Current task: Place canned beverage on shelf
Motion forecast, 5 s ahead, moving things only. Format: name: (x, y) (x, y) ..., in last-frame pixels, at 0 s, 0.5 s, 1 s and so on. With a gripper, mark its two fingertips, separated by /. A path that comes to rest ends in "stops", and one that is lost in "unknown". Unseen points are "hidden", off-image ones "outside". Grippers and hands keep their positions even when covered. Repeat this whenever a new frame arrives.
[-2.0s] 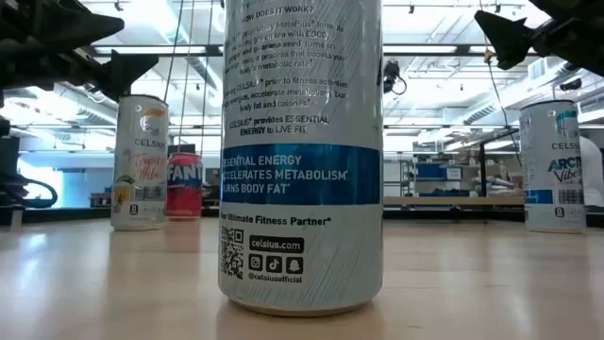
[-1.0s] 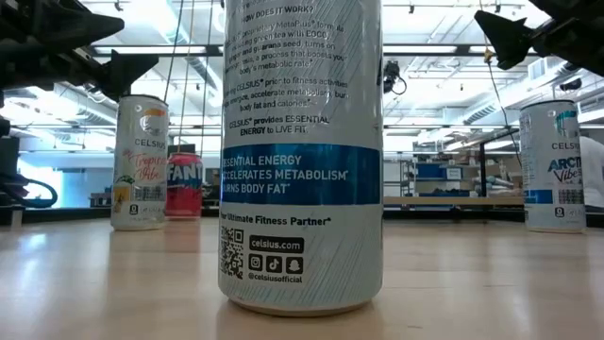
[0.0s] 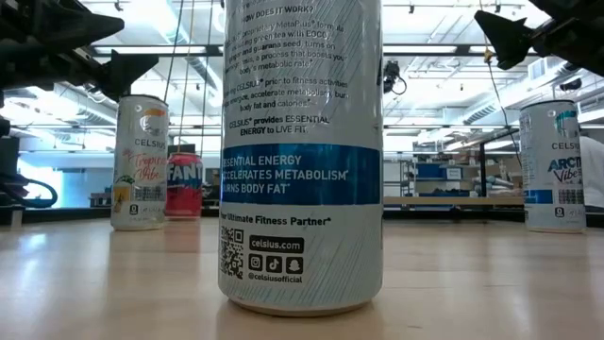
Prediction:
robot's left gripper: (159, 60)/(127, 28) (159, 60)/(127, 28) (159, 60)/(127, 28) (159, 60)/(127, 28) (159, 60)/(127, 28) (159, 60)/(127, 28) (159, 60)/(127, 28) (162, 50)/(136, 18) (164, 61)/(140, 27) stops

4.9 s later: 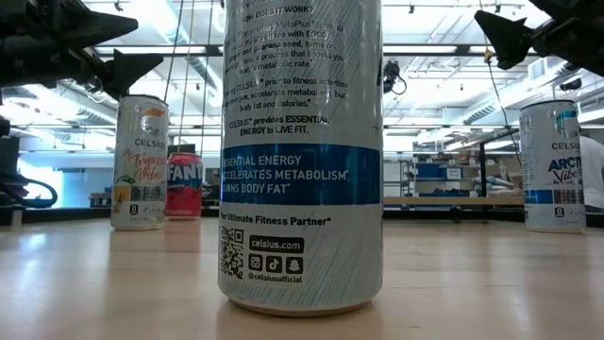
robot's left gripper: (164, 59)/(141, 28) (164, 59)/(141, 28) (164, 59)/(141, 29) (164, 65)/(142, 36) (165, 67)/(142, 38) (165, 68)/(142, 39) (165, 68)/(142, 39) (165, 68)/(142, 39) (165, 73)/(142, 45) stops
robot's right gripper: outside/(474, 18) outside/(474, 18) outside/(474, 17) outside/(472, 18) outside/(476, 21) (493, 52)/(485, 80) (526, 71)/(518, 93) (544, 62)/(544, 89) (545, 89)/(550, 114) (541, 94)/(543, 119) (549, 95)/(548, 120)

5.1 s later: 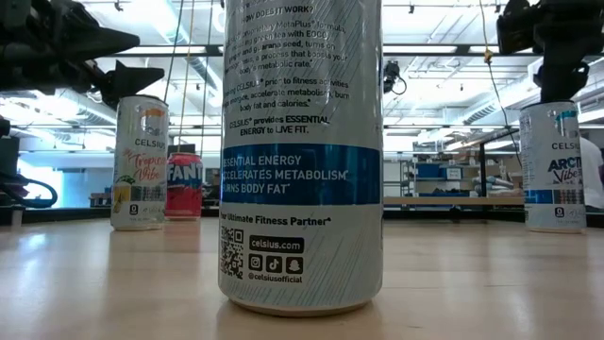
white and blue Celsius Arctic Vibe can: (552, 166) (552, 166) (551, 166) (525, 150) (488, 128) (432, 116) (387, 130) hidden hidden hidden hidden
robot's left gripper: (165, 75)/(142, 45) (164, 80)/(142, 52) (164, 80)/(142, 52) (164, 80)/(142, 52) (164, 80)/(142, 52) (164, 81)/(142, 55) (164, 87)/(142, 62) stops
robot's right gripper: (547, 97)/(547, 121) (554, 117)/(554, 131) (552, 124)/(552, 133) (530, 111)/(531, 121) (489, 90)/(494, 99) (430, 83)/(439, 90) (381, 101)/(391, 107) (352, 117)/(362, 122) (342, 123)/(352, 129) (338, 129)/(347, 135) (337, 129)/(347, 136)

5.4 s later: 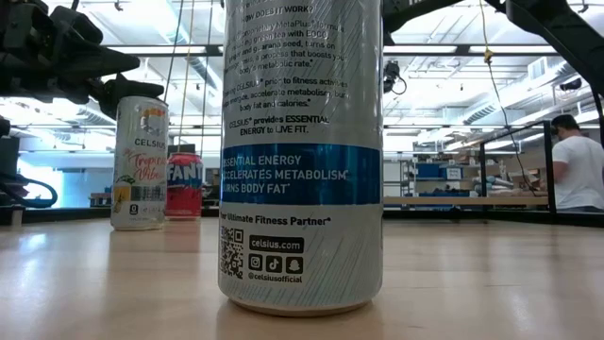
robot's right gripper: (337, 130)/(346, 136) (337, 129)/(346, 135) (338, 126)/(348, 132) (316, 77)/(324, 93) (297, 75)/(303, 89) (288, 114)/(292, 122) (289, 130)/(293, 134) (290, 137)/(295, 143) (290, 142)/(295, 147) (289, 142)/(293, 146) (287, 116)/(292, 122)

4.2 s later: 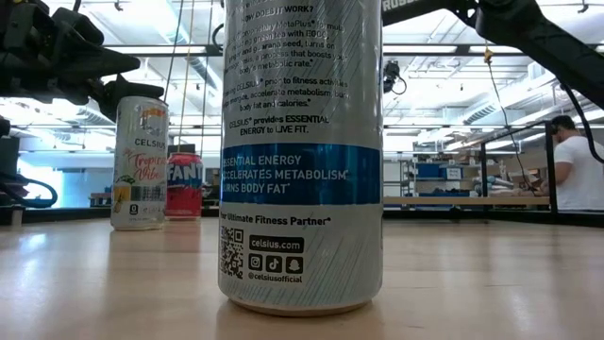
white and orange slim can: hidden hidden hidden hidden (376, 68) (383, 88) (387, 118) (390, 139) (390, 149) (389, 158) (386, 161)
robot's right gripper: (290, 142)/(295, 147) (287, 137)/(292, 141) (296, 95)/(301, 102) (317, 33)/(321, 42) (371, 26)/(374, 34) (382, 55)/(383, 64) (386, 82)/(387, 91) (386, 110)/(388, 118) (387, 117)/(390, 124) (389, 124)/(391, 129) (387, 129)/(389, 133)

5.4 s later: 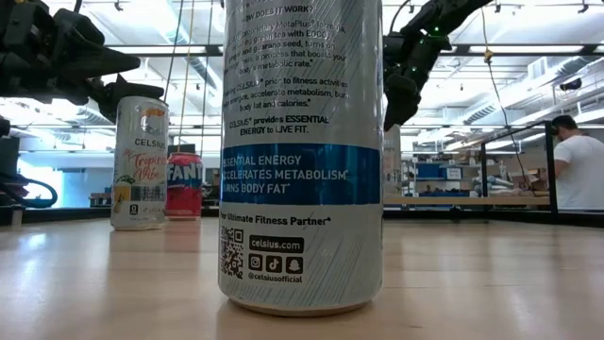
robot's right gripper: (383, 127)/(386, 133) (384, 127)/(387, 134) (382, 126)/(386, 133) (374, 99)/(380, 111) (351, 44)/(345, 76) (333, 12)/(328, 53) (339, 36)/(327, 70) (330, 88)/(320, 109) (322, 110)/(314, 126) (319, 119)/(313, 134) (317, 118)/(312, 134)

